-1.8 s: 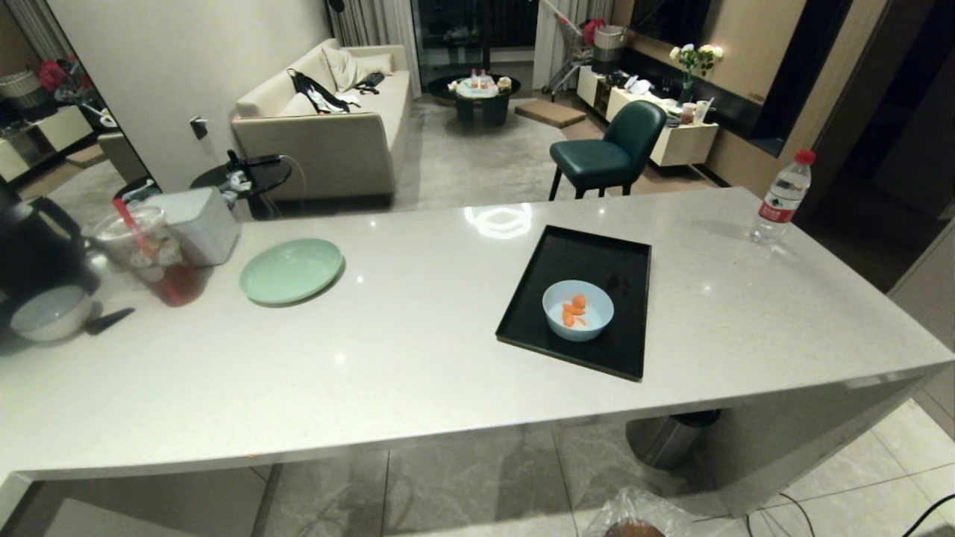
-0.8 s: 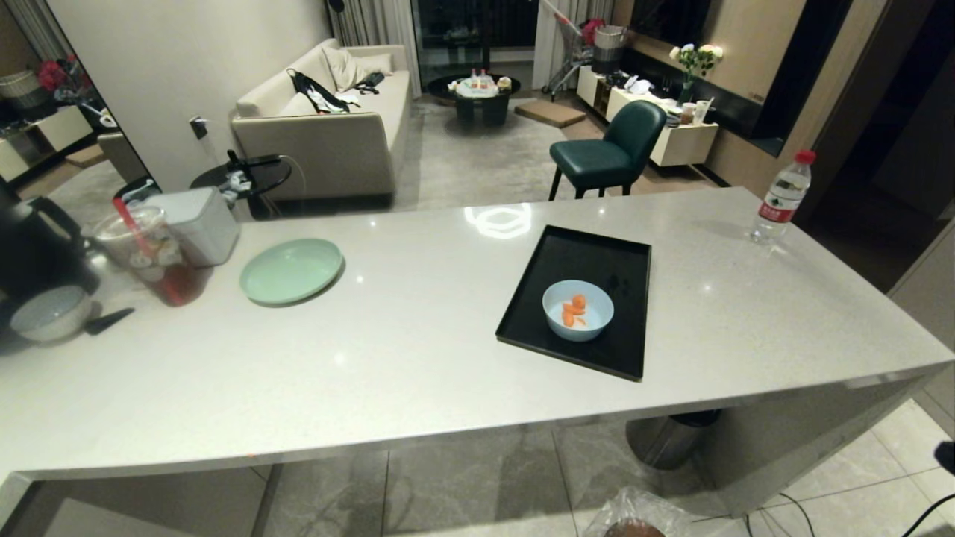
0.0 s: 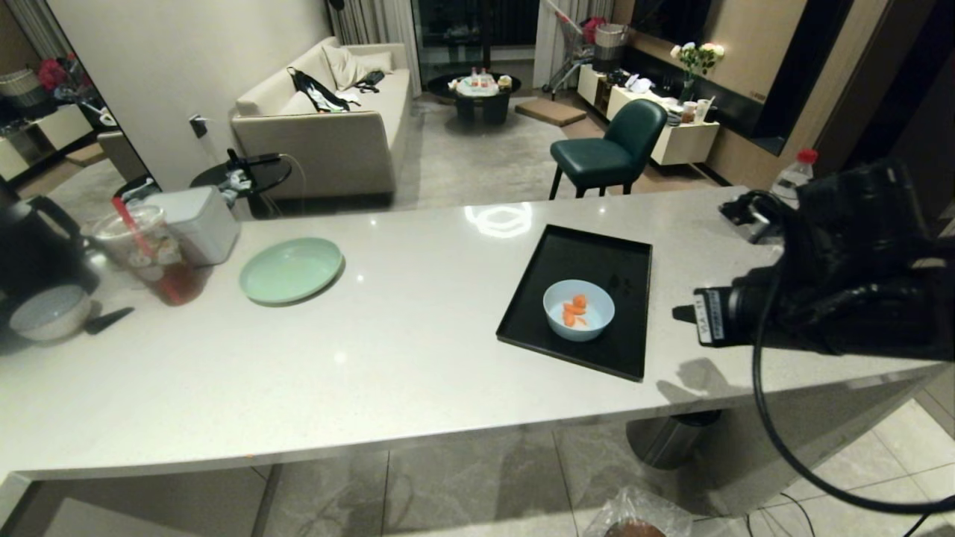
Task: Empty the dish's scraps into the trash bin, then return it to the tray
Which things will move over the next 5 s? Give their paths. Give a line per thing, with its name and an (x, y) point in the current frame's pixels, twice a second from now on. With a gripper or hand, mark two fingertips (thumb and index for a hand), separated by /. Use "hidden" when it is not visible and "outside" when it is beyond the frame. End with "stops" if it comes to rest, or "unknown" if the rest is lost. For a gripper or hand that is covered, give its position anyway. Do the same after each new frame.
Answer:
robot's right gripper: (675, 313)/(676, 313) (629, 283)/(631, 283) (620, 306)/(622, 307) (599, 295)/(636, 312) (591, 277)/(647, 299) (583, 286)/(645, 310) (584, 289)/(640, 319) (582, 294)/(633, 328) (586, 303)/(635, 337) (584, 308)/(632, 343) (584, 313)/(619, 339)

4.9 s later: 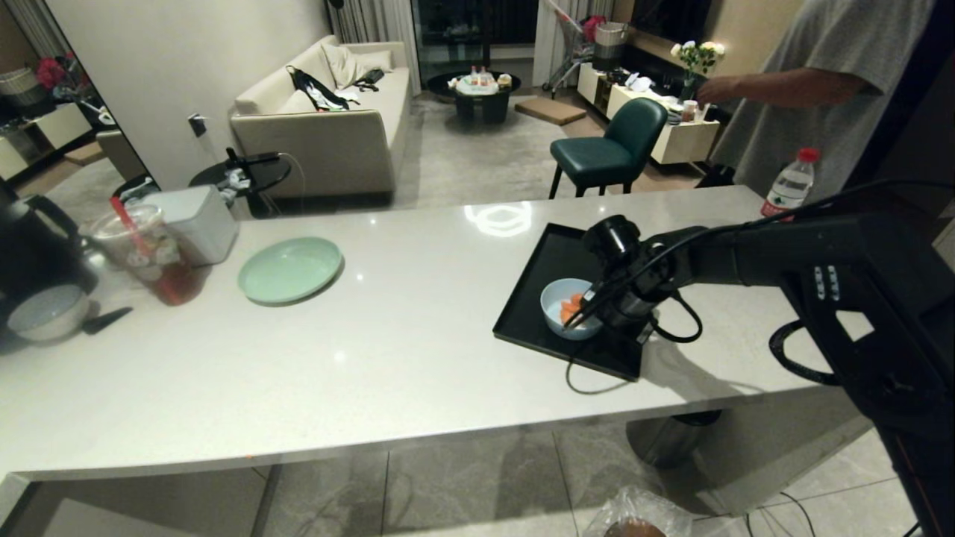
light blue bowl with carrot scraps: (575, 307) (575, 307) (576, 308) (577, 304) (572, 301) (574, 326) (594, 366) (626, 421) (639, 456) (653, 482) (672, 496)
black electric kettle: (31, 257) (31, 257) (31, 257) (31, 257) (31, 257) (31, 257) (30, 248) (16, 187) (70, 122) (191, 118) (254, 170)
human hand on the left: outside (563, 70)/(557, 73) outside outside (138, 145)/(128, 145) (72, 187)/(63, 190) (47, 196)/(39, 202) (25, 136)/(18, 144) (42, 85)/(42, 95) (131, 91)/(137, 104) (209, 130)/(207, 145)
human hand on the right: (698, 97)/(695, 106) (617, 162)/(623, 172) (497, 180)/(503, 191) (407, 180)/(413, 191) (307, 203)/(314, 213) (289, 186)/(296, 196) (290, 179)/(298, 188) (293, 185)/(302, 195) (268, 155)/(271, 172) (263, 125)/(267, 150) (277, 136)/(289, 165)
robot's right gripper: (583, 311)/(622, 340) (599, 326)/(601, 327) (601, 327)/(603, 328) (605, 320)/(607, 322) (603, 318)/(605, 320) (606, 337)/(609, 339) (636, 386)/(641, 388) (684, 440)/(688, 442) (680, 474)/(685, 476) (698, 500)/(703, 502) (717, 518)/(721, 520)

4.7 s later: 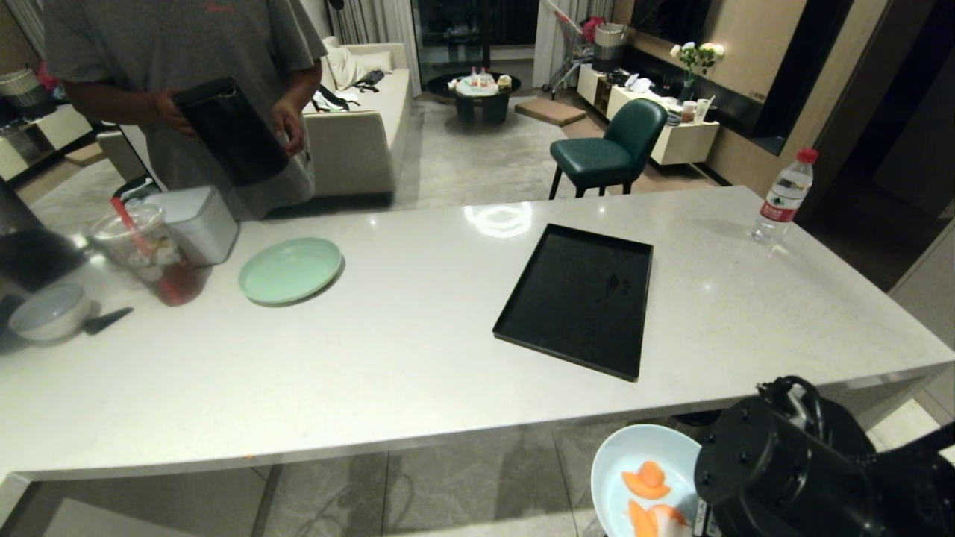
light blue bowl with carrot scraps: (662, 494) (676, 497) (682, 497) (681, 497) (681, 498) (681, 497) (682, 496) (682, 497) (689, 496) (702, 498) (702, 499)
black electric kettle: (231, 131) (262, 186) (258, 200) (258, 200) (258, 200) (259, 199) (271, 188) (282, 177) stops
human hand on the left: (172, 104)/(178, 119) (224, 141)/(219, 156) (228, 154)/(221, 164) outside outside outside (13, 201)/(2, 204) (10, 175)/(1, 180) (34, 196)/(24, 199) (46, 202)/(38, 204) (52, 197)/(42, 200)
human hand on the right: (278, 127)/(286, 154) (276, 141)/(289, 171) (270, 152)/(284, 179) (256, 153)/(268, 175) (241, 153)/(252, 171) (231, 152)/(241, 167) (242, 142)/(251, 156) (254, 135)/(263, 148) stops
robot's right gripper: (706, 513)/(711, 516) (722, 518)/(727, 521) (728, 520)/(733, 522) (725, 521)/(730, 524) (725, 521)/(730, 524) (727, 521)/(732, 523) (727, 520)/(732, 523) (727, 520)/(732, 522) (733, 519)/(738, 522) (746, 525)/(751, 528) (744, 525)/(749, 527)

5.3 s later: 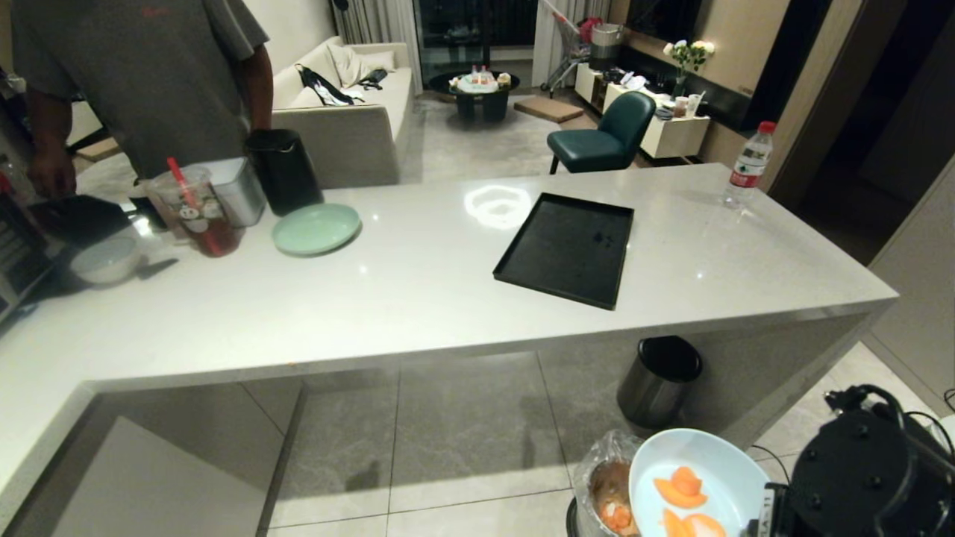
black electric kettle: (284, 170) (277, 156) (269, 135) (261, 112) (249, 81) (235, 42) (226, 17) (224, 9) stops
human hand on the left: (55, 194)/(45, 198) (65, 182)/(54, 186) (53, 158)/(42, 162) (37, 135)/(24, 139) (16, 105)/(7, 110) outside outside outside outside outside outside
human hand on the right: (252, 128)/(261, 142) (246, 115)/(255, 128) (239, 91)/(248, 104) (232, 65)/(242, 77) (223, 31)/(234, 43) outside outside outside outside outside outside

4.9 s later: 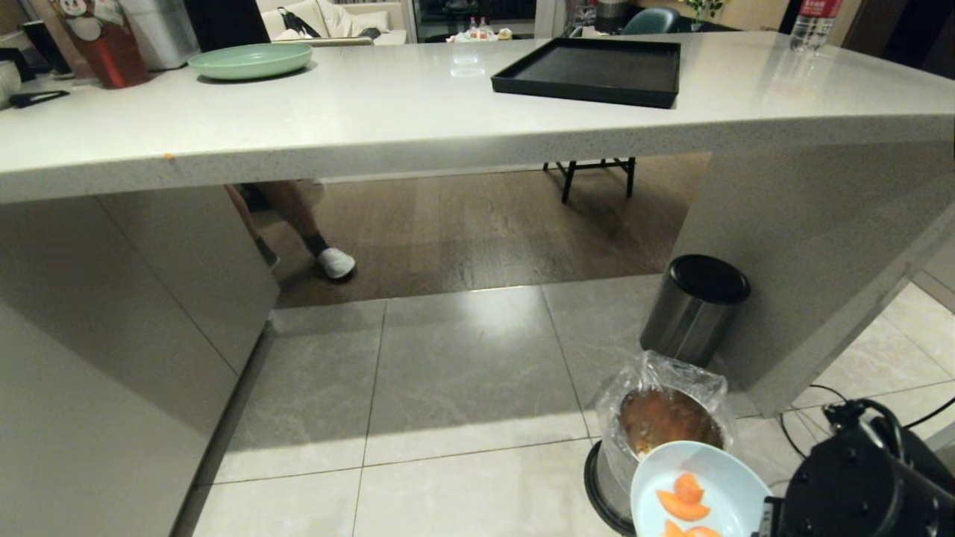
light blue bowl with carrot scraps: (703, 512) (699, 510) (700, 508) (698, 507) (695, 503) (693, 503) (692, 503) (691, 503) (690, 496) (683, 488) (682, 486)
black electric kettle: (224, 7) (225, 7) (188, 9) (180, 8) (207, 3) hidden hidden hidden hidden hidden hidden
robot's right gripper: outside (743, 536)/outside (742, 534)/(747, 536) (742, 532)/(747, 535) (737, 528)/(742, 531) (737, 529)/(742, 531) (736, 529)/(741, 531) (733, 527)/(738, 529) (731, 523)/(736, 525) (725, 513)/(730, 515) (727, 516)/(732, 518)

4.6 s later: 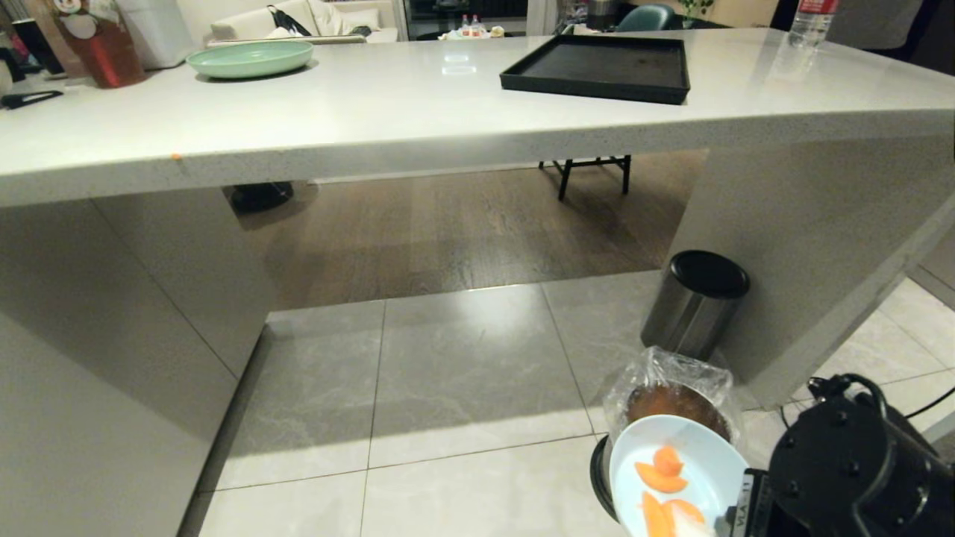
light blue bowl with carrot scraps: (682, 486) (683, 486) (683, 486) (686, 489) (689, 492) (685, 491) (683, 479) (682, 467) (682, 460) (685, 462) (667, 416)
robot's right gripper: (724, 513)/(729, 515) (727, 516)/(732, 518) (727, 514)/(731, 516) (731, 515)/(735, 517) (733, 518)/(738, 520) (728, 516)/(733, 518) (723, 512)/(728, 515) (718, 483)/(723, 485) (729, 481)/(734, 483) (731, 487)/(737, 489) (764, 508)/(769, 510)

